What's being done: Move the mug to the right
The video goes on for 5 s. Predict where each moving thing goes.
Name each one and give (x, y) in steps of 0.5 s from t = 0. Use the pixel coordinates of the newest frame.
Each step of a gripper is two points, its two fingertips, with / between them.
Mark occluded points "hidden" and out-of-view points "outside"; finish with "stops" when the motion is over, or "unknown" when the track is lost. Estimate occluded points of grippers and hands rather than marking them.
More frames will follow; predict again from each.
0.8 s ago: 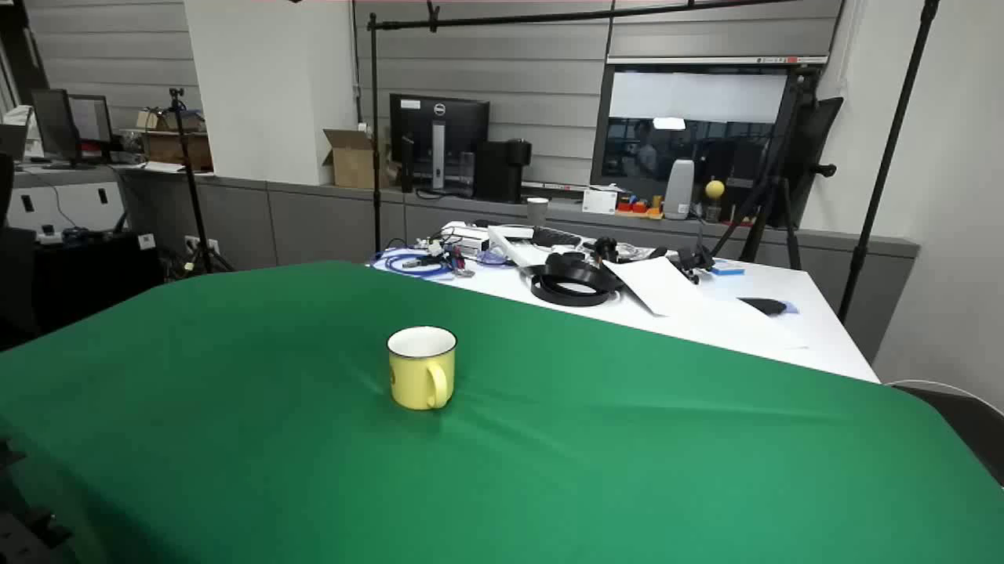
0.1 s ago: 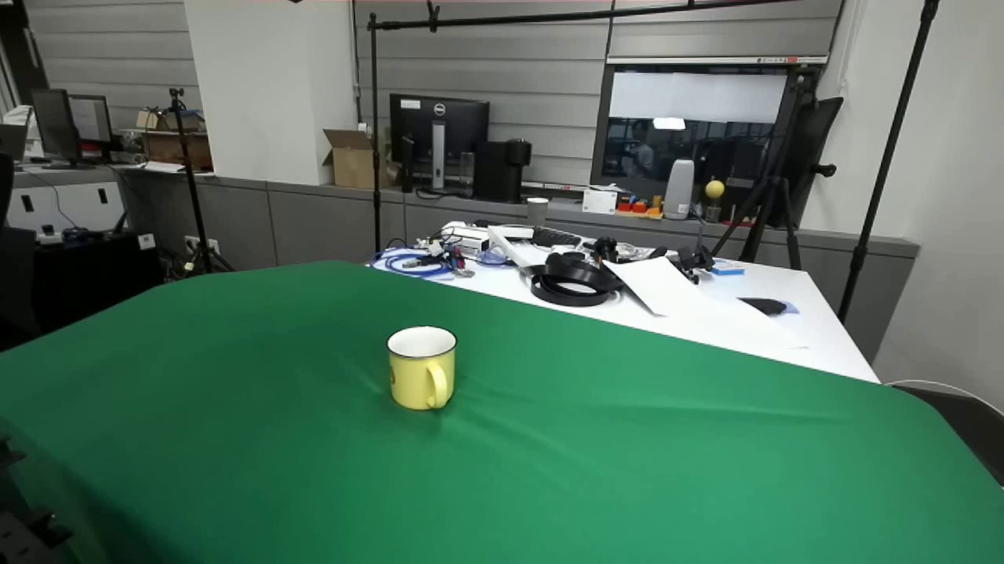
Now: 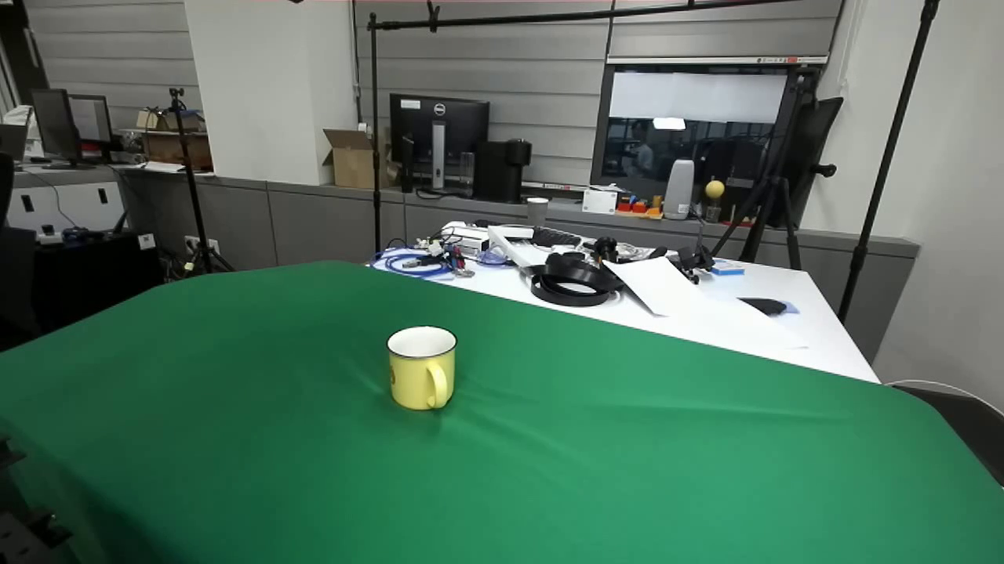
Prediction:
yellow mug: (422, 368) (422, 368) (422, 368) (422, 368) (422, 368) (422, 368) (422, 368) (419, 371) (425, 374) (457, 373) (486, 384)
gripper: outside (489, 67)/(409, 94) (507, 204)/(436, 218) (498, 222)/(429, 234) (476, 292)/(412, 298) (480, 328)/(417, 333) (474, 358)/(431, 361) (449, 363)/(438, 364) (453, 366)/(445, 366) (501, 362)/(493, 361) (525, 380)/(516, 379)

